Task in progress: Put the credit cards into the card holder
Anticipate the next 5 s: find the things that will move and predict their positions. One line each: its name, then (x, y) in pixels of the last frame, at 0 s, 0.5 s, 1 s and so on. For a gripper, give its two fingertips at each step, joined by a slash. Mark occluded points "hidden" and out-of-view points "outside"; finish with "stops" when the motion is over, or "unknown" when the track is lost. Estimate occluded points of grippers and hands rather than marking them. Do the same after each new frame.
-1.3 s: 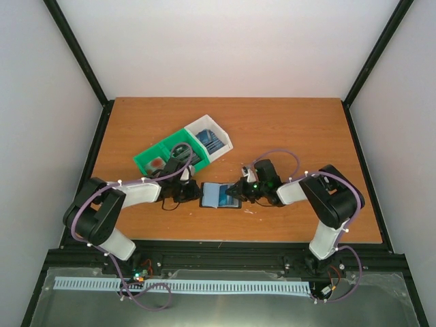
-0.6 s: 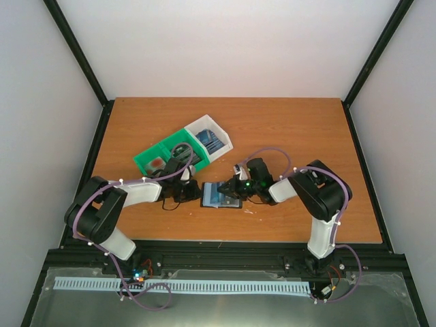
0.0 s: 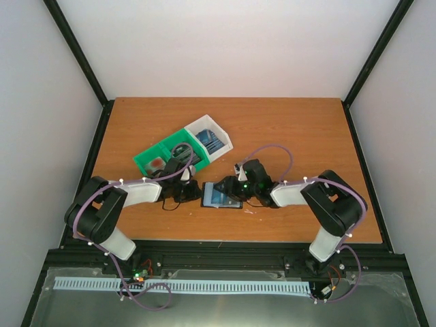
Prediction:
black card holder: (222, 195) (223, 195) (224, 195) (224, 196) (224, 196) (225, 195) (227, 193) (230, 191) (234, 190) stops
robot's left gripper: (202, 195)/(203, 195) (202, 196)/(204, 195) (202, 196)/(204, 195) (196, 195)/(208, 191) (197, 200)/(210, 192) (204, 199)/(216, 191) (211, 200)/(220, 191) (217, 191)/(224, 183) (220, 187)/(227, 181) (222, 186)/(229, 180) (226, 186)/(234, 181)
robot's right gripper: (214, 187)/(222, 192) (214, 188)/(226, 192) (207, 191)/(221, 193) (220, 184)/(235, 186) (235, 196)/(244, 196) (232, 198)/(241, 198) (229, 196)/(238, 196) (228, 195)/(237, 195) (235, 190)/(246, 190) (247, 182)/(259, 183) (241, 181)/(252, 182)

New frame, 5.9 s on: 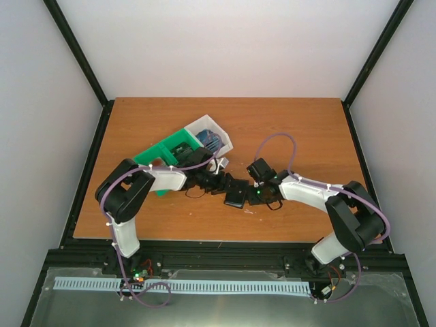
robot's left gripper: (231, 190)/(240, 188) (229, 189)/(237, 188) (224, 188)/(232, 188) (224, 189)/(232, 188) (224, 188)/(232, 188) (224, 189)/(232, 188) (224, 189)/(232, 188) (224, 189)/(232, 188) (224, 189)/(232, 188) (223, 189)/(230, 188) (216, 190)/(227, 187)
robot's right gripper: (248, 199)/(258, 198) (243, 196)/(253, 194) (241, 188)/(248, 187) (252, 176)/(260, 177) (247, 182)/(253, 182) (248, 182)/(251, 182) (248, 185)/(249, 185) (247, 183)/(250, 183) (245, 183)/(245, 183) (236, 187)/(237, 187) (235, 187)/(235, 187)

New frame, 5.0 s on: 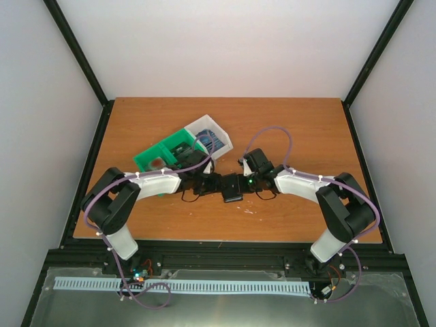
robot's right gripper: (235, 187)/(235, 187) (238, 180)/(245, 179) (238, 184)/(249, 182) (237, 183)/(241, 182) (239, 182)/(240, 182) (233, 183)/(234, 182) (230, 185)/(230, 185) stops

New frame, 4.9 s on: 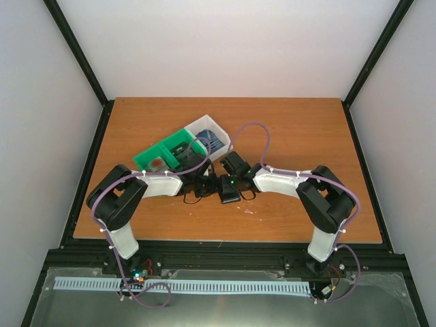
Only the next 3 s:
robot's left gripper: (219, 190)/(223, 188) (219, 190)/(223, 188) (219, 190)/(223, 188) (216, 188)/(223, 185) (195, 161)/(212, 158) (130, 145)/(156, 143) (100, 158)/(126, 152)
robot's right gripper: (226, 186)/(227, 185) (226, 186)/(226, 186) (226, 188)/(226, 188) (231, 182)/(237, 183) (261, 156)/(283, 156) (311, 153)/(345, 158) (325, 157)/(359, 165)

